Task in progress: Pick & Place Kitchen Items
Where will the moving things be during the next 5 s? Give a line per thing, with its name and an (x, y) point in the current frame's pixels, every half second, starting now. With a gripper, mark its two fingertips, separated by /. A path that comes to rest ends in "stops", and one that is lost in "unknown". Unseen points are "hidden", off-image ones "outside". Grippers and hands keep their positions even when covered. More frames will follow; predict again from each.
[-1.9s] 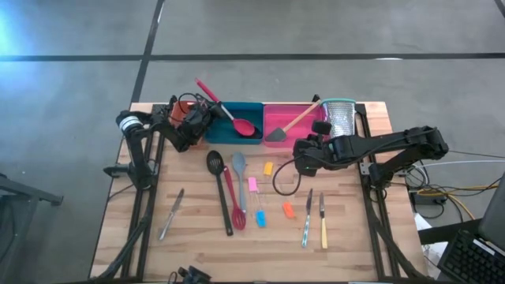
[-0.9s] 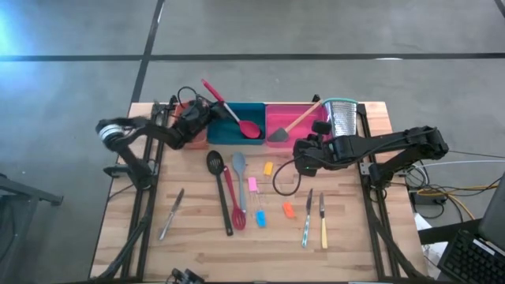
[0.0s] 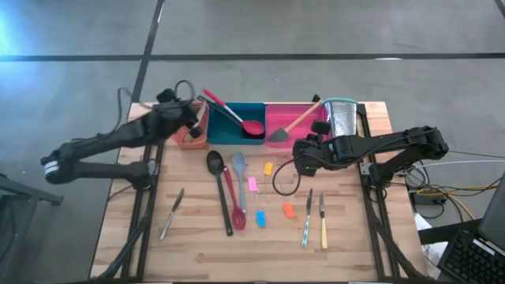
robot's left gripper: (193, 100)/(198, 106) (199, 133)/(202, 142) (209, 165)/(208, 173) (212, 162)/(212, 169) (215, 155)/(216, 162) stops
robot's right gripper: (301, 144)/(302, 140) (301, 143)/(302, 140) (294, 148)/(295, 144) (290, 177)/(290, 173) (298, 198)/(299, 194) (292, 211)/(292, 208) (284, 204)/(284, 203) (288, 209)/(285, 201) (284, 213)/(280, 203) (284, 211)/(282, 206) (284, 199)/(283, 198)

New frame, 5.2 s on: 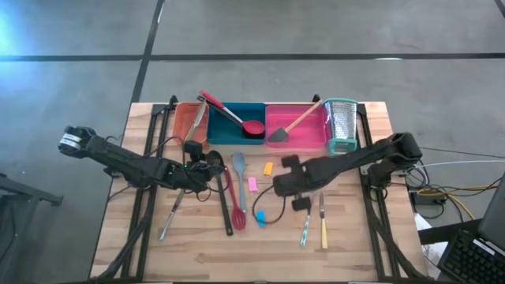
robot's left gripper: (212, 153)/(213, 160) (212, 153)/(213, 160) (219, 158)/(220, 166) (226, 153)/(226, 162) (222, 142)/(224, 151) (222, 143)/(224, 151) (222, 142)/(224, 151) (221, 141)/(224, 150) (222, 142)/(224, 150) (222, 142)/(224, 150) (219, 136)/(222, 144)
robot's right gripper: (287, 184)/(287, 184) (291, 156)/(291, 156) (293, 138)/(293, 138) (290, 110)/(290, 109) (285, 113)/(285, 113) (280, 123)/(280, 122) (288, 131)/(287, 130) (295, 136)/(295, 136) (297, 136)/(295, 133) (298, 132)/(296, 128) (293, 129)/(294, 127)

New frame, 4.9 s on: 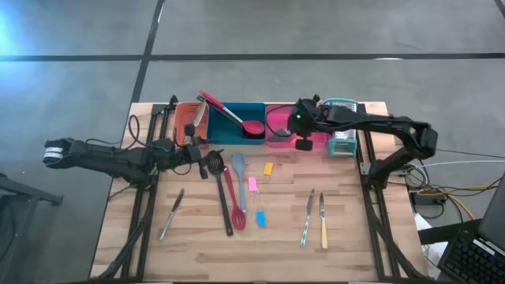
robot's left gripper: (221, 140)/(223, 148) (215, 130)/(218, 138) (203, 140)/(206, 147) (176, 158)/(180, 163) (178, 159)/(182, 164) stops
robot's right gripper: (295, 128)/(295, 125) (290, 139)/(291, 138) (286, 160)/(286, 159) (286, 153)/(286, 152) (285, 152)/(285, 151) (299, 158)/(300, 157) (313, 183)/(314, 182) (326, 203)/(326, 202) (326, 224)/(329, 222) (321, 231)/(327, 228) (324, 231)/(330, 228)

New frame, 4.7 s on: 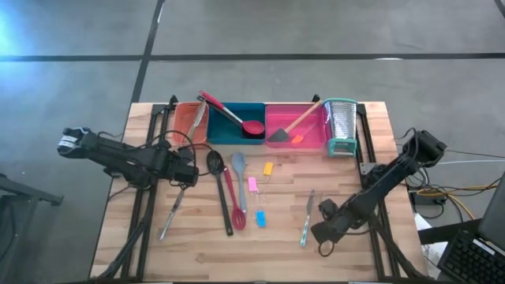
yellow-handled knife: (324, 221) (324, 218) (325, 215) (325, 205) (321, 187) (304, 171) (283, 164) (278, 161) (275, 158) (281, 152) (281, 152)
robot's left gripper: (180, 160)/(183, 165) (180, 160)/(184, 165) (181, 160)/(184, 165) (181, 160)/(184, 165) (181, 160)/(185, 165) (183, 162)/(187, 167) (189, 164)/(193, 169) (189, 164)/(193, 168) (201, 157)/(205, 161) (233, 148)/(236, 154) (262, 153)/(262, 160)
robot's right gripper: (322, 234)/(329, 230) (324, 227)/(329, 225) (327, 223)/(329, 222) (336, 211)/(338, 210) (322, 195)/(324, 194) (302, 176)/(303, 175) (279, 170)/(280, 168) (276, 165)/(276, 164) (275, 163)/(275, 161) (279, 156)/(279, 154) (279, 157)/(279, 155)

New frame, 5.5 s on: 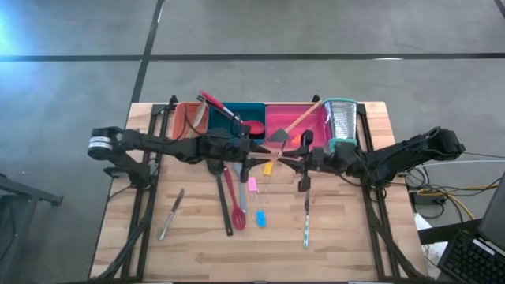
yellow-handled knife: (280, 152) (280, 150) (280, 150) (280, 150) (281, 149) (277, 147) (255, 133) (216, 102) (199, 105) (194, 112) (194, 118)
robot's left gripper: (270, 152)/(270, 159) (271, 147)/(271, 160) (271, 145)/(272, 157) (277, 149)/(277, 162) (283, 153)/(283, 161) (280, 155)/(280, 160) (248, 133)/(249, 137) (202, 110)/(206, 113) (193, 116)/(196, 119) (187, 124)/(190, 126) (188, 131)/(191, 132)

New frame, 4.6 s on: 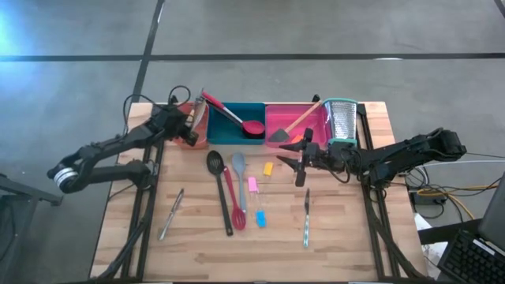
yellow-handled knife: (193, 113) (194, 119) (195, 125) stops
robot's left gripper: (186, 126)/(190, 127) (188, 131)/(191, 133) (185, 129)/(194, 134) (184, 124)/(193, 130) (153, 124)/(164, 129) (149, 128)/(159, 133) (154, 128)/(164, 132) (153, 129)/(163, 134) (167, 138)/(177, 143) (196, 155)/(201, 163) (209, 169)/(211, 181)

